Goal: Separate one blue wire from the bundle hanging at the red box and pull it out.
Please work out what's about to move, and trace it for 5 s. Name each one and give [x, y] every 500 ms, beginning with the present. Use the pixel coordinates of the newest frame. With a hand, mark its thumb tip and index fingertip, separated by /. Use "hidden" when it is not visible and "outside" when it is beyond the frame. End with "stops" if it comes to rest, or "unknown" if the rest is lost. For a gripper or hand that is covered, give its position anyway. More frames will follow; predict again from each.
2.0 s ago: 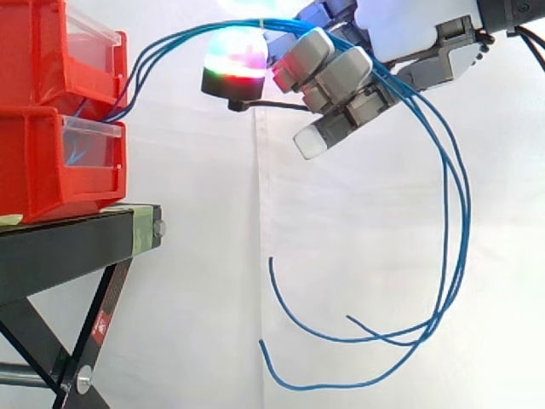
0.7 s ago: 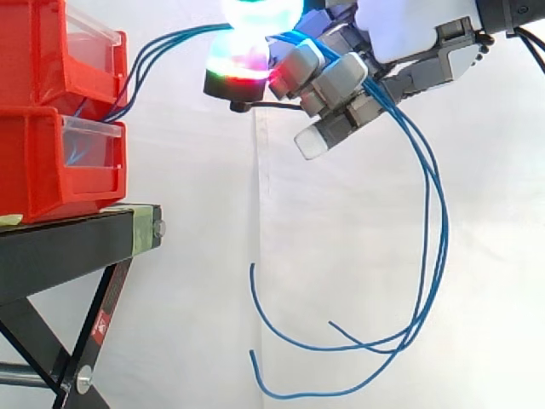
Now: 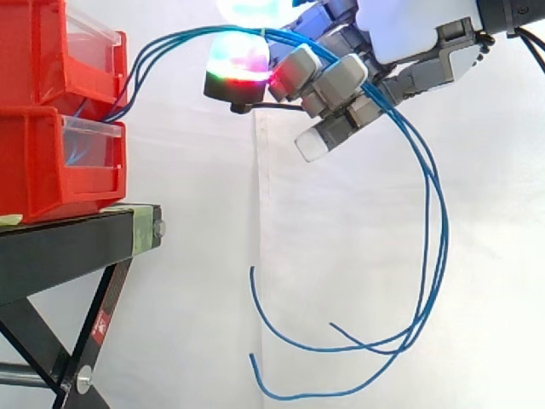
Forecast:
blue wire bundle: [406, 128] [399, 129] [397, 131] [401, 133] [401, 141] [398, 142] [406, 146] [412, 147] [410, 143] [417, 101] [407, 103]
five-fingered robot hand: [256, 21]/[240, 37] [255, 24]/[239, 35] [255, 24]/[242, 34] [258, 28]/[242, 37] [261, 33]/[245, 39] [259, 21]/[245, 39] [259, 26]/[244, 41] [260, 32]/[243, 43] stops

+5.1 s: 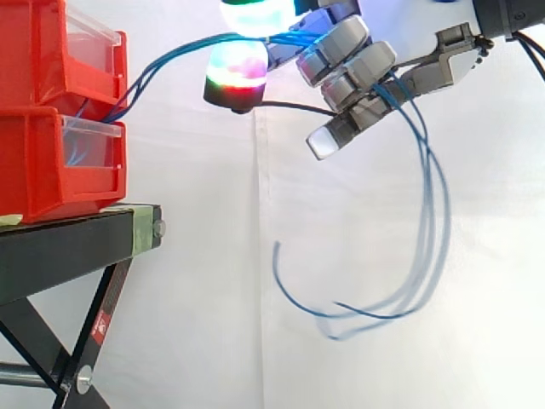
blue wire bundle: [404, 107] [399, 111] [393, 116] [391, 118] [388, 120] [388, 121] [390, 122] [394, 121] [397, 119] [389, 122] [380, 127]
five-fingered robot hand: [259, 32]/[240, 45] [258, 26]/[240, 45] [257, 21]/[239, 44] [258, 24]/[240, 44] [262, 35]/[240, 44] [259, 24]/[240, 44] [256, 17]/[240, 44] [257, 24]/[243, 42] [259, 29]/[244, 40] [261, 32]/[245, 43] [264, 39]/[246, 46]

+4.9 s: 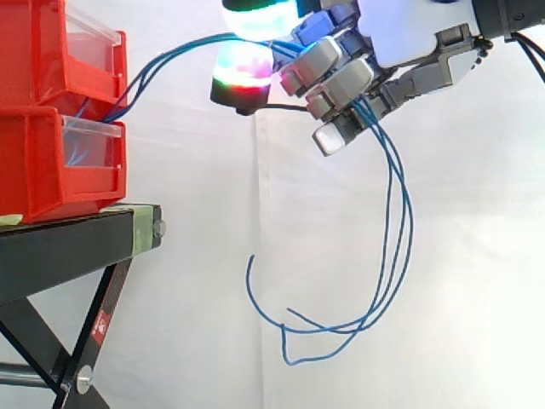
blue wire bundle: [377, 128] [389, 124] [396, 121] [395, 124] [386, 127] [387, 126] [394, 125] [398, 124] [393, 125] [386, 126] [379, 129]
five-fingered robot hand: [262, 36]/[246, 47] [268, 42]/[246, 45] [260, 22]/[246, 44] [260, 28]/[245, 43] [266, 40]/[246, 43] [267, 40]/[246, 43] [259, 24]/[246, 43] [258, 22]/[246, 44] [260, 27]/[246, 45] [262, 31]/[247, 45] [264, 38]/[246, 44]

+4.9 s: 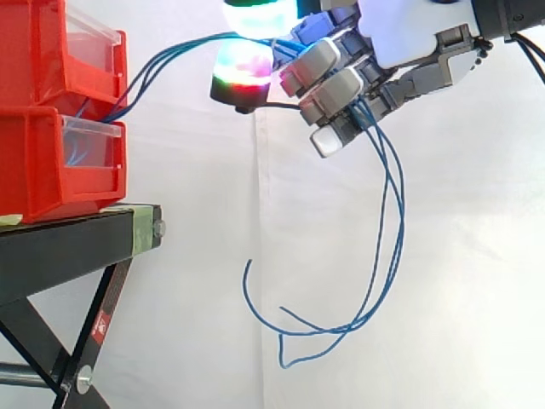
blue wire bundle: [376, 130] [391, 126] [387, 128] [390, 128] [395, 128] [396, 127] [385, 128] [385, 127] [388, 124] [393, 125] [397, 127]
five-fingered robot hand: [262, 34]/[246, 44] [272, 55]/[246, 43] [265, 37]/[246, 43] [260, 25]/[247, 44] [259, 27]/[247, 45] [260, 30]/[248, 45] [260, 31]/[247, 44] [261, 24]/[246, 40] [261, 18]/[247, 36] [260, 18]/[248, 36] [261, 23]/[249, 37]

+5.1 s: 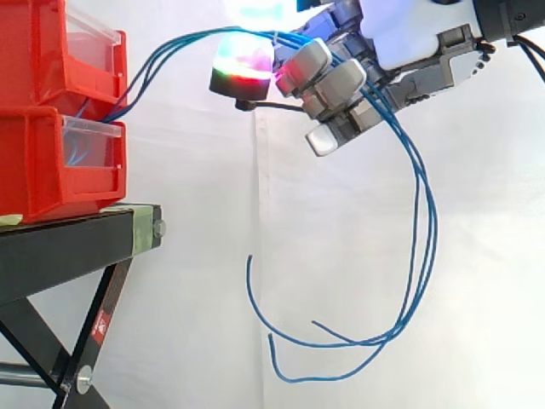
blue wire bundle: [399, 128] [389, 130] [384, 132] [393, 130] [393, 131] [389, 132] [391, 135] stops
five-fingered robot hand: [261, 24]/[249, 38] [268, 39]/[248, 37] [271, 44]/[247, 37] [260, 18]/[247, 37] [260, 21]/[247, 37] [263, 27]/[248, 39] [268, 31]/[249, 39] [265, 22]/[249, 39] [262, 22]/[248, 39] [264, 29]/[248, 39] [269, 34]/[248, 39]

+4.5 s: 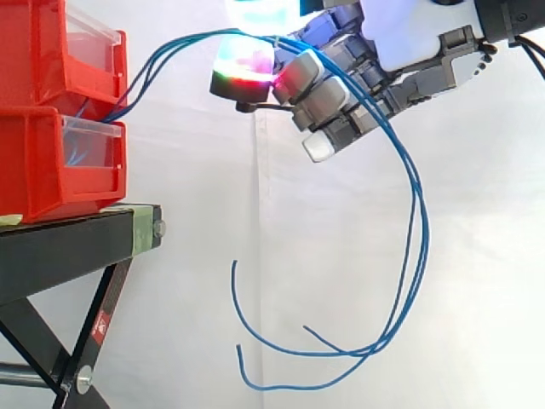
blue wire bundle: [391, 135] [391, 136] [391, 138] [398, 135] [407, 130] [410, 129] [416, 129] [412, 131] [397, 135] stops
five-fingered robot hand: [264, 29]/[248, 39] [269, 34]/[248, 39] [273, 38]/[249, 39] [270, 32]/[249, 39] [264, 23]/[249, 39] [262, 20]/[249, 39] [263, 23]/[249, 40] [263, 27]/[250, 40] [267, 32]/[249, 40] [270, 33]/[249, 39] [263, 23]/[249, 40]

